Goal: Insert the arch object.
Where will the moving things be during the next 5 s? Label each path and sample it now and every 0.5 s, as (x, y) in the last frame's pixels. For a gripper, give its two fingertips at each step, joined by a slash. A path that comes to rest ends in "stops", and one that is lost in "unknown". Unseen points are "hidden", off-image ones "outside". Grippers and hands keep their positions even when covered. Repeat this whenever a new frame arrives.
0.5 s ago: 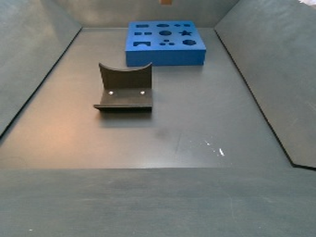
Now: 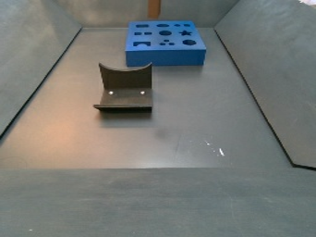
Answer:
brown arch-shaped peg: (154, 5) (152, 9) (150, 12) (148, 16) (145, 17) (142, 18) (141, 19) (143, 20) (143, 20) (142, 21) (143, 24)
robot gripper: outside outside outside outside outside outside (147, 2)/(136, 0) (151, 2)/(139, 0) (151, 2)/(140, 0) (149, 3)/(138, 0) (150, 9)/(138, 2)

